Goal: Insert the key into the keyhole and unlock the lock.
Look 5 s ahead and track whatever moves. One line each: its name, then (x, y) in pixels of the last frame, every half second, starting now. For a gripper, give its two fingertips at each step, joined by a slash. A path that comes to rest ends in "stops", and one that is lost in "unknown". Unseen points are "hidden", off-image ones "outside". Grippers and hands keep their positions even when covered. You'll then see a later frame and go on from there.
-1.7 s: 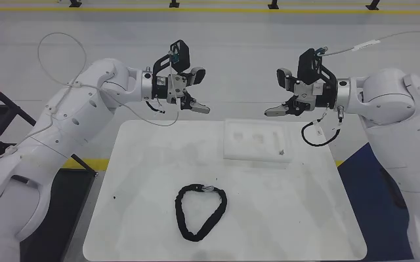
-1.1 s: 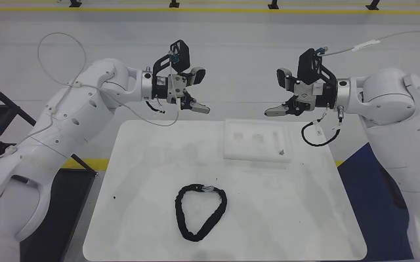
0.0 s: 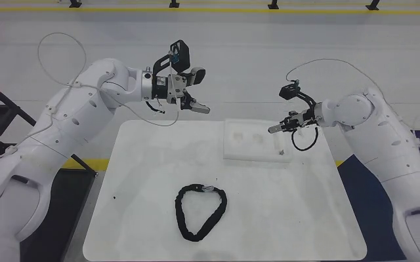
small silver key: (282, 152) (282, 152) (282, 152) (282, 152) (282, 152) (282, 152) (282, 152) (282, 152) hidden (279, 149) (270, 144)
robot's right gripper: (268, 132)/(288, 120) (263, 139)/(289, 140) (262, 145)/(290, 150) (262, 146)/(289, 152) (261, 147)/(289, 148) (263, 151)/(292, 150) (274, 152)/(286, 153) (280, 153)/(281, 153) (280, 154)/(281, 154) (282, 148)/(282, 148) (270, 143)/(271, 143)

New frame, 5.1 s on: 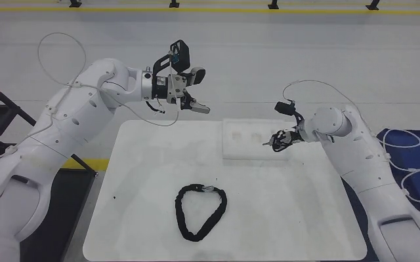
robot's left gripper: (203, 74)/(208, 113) (203, 74)/(208, 113) (204, 74)/(209, 113) (203, 95)/(208, 133) (200, 127)/(203, 163) (198, 148)/(197, 182) (198, 150)/(196, 184) (201, 163)/(199, 199) (203, 169)/(201, 206) (206, 173)/(204, 205) (209, 187)/(208, 188)

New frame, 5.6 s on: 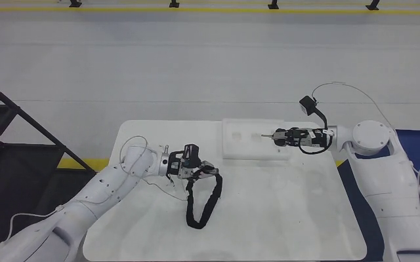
small silver key: (269, 136) (265, 142) (262, 147) (261, 148) (261, 153) (259, 157) stops
black sleeved chain lock: (203, 197) (215, 185) (225, 177) (226, 173) (231, 165) (236, 166) (239, 167) (240, 173) stops
robot's left gripper: (214, 171)/(214, 172) (221, 160)/(221, 161) (234, 158)/(234, 160) (234, 158)/(234, 159) (237, 152)/(237, 154) (246, 154)/(247, 156) (248, 155)/(248, 157) stops
robot's right gripper: (271, 136)/(272, 137) (263, 145)/(263, 145) (266, 146)/(266, 146) (266, 146)/(266, 146) (263, 153)/(263, 153) (262, 156)/(262, 156) (260, 158)/(260, 157) stops

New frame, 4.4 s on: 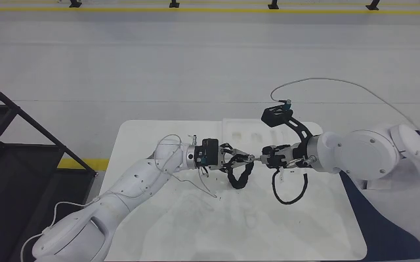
small silver key: (260, 159) (259, 159) (261, 161) (261, 163) (260, 165) (259, 166) (258, 165) (257, 162) (257, 160) (256, 157) (252, 148)
robot's left gripper: (249, 157)/(249, 159) (250, 157)/(250, 159) (243, 154)/(243, 155) (249, 161)/(249, 162) (250, 160)/(249, 161) (250, 161)/(249, 162) (250, 161)/(250, 163) (250, 158)/(250, 160) (252, 158)/(251, 160) (252, 158)/(252, 160) (243, 151)/(243, 153)
robot's right gripper: (260, 159)/(261, 158) (259, 159)/(259, 159) (263, 163)/(263, 162) (261, 164)/(262, 164) (261, 167)/(261, 166) (260, 167)/(260, 166) (259, 165)/(260, 164) (258, 162)/(258, 162) (257, 161)/(257, 161) (245, 160)/(262, 150) (251, 177)/(272, 138)

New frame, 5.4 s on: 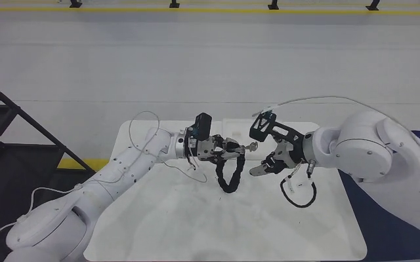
small silver key: (251, 147) (249, 155) (250, 156) (248, 156) (248, 157) (249, 158) (246, 167) (242, 179) (239, 186) stops
black sleeved chain lock: (230, 170) (230, 174) (231, 175) (231, 175) (233, 176) (239, 178) (239, 181) (236, 183) stops
robot's left gripper: (240, 149)/(240, 151) (242, 155)/(242, 156) (244, 157)/(244, 159) (245, 159)/(244, 161) (245, 160)/(245, 161) (244, 159)/(244, 160) (234, 162)/(234, 163) (230, 170)/(229, 174) (226, 135)/(224, 171) (213, 88)/(212, 132) (205, 66)/(209, 110)
robot's right gripper: (250, 175)/(271, 138) (255, 184)/(262, 135) (257, 179)/(259, 136) (256, 161)/(257, 145) (253, 156)/(253, 155) (252, 158)/(252, 158) (248, 178)/(259, 144) (251, 178)/(266, 140) (256, 169)/(265, 135) (270, 145)/(271, 107) (271, 127)/(273, 90)

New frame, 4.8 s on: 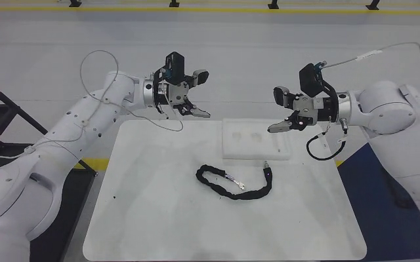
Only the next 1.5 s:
robot's left gripper: (207, 74)/(209, 118) (205, 66)/(209, 109) stops

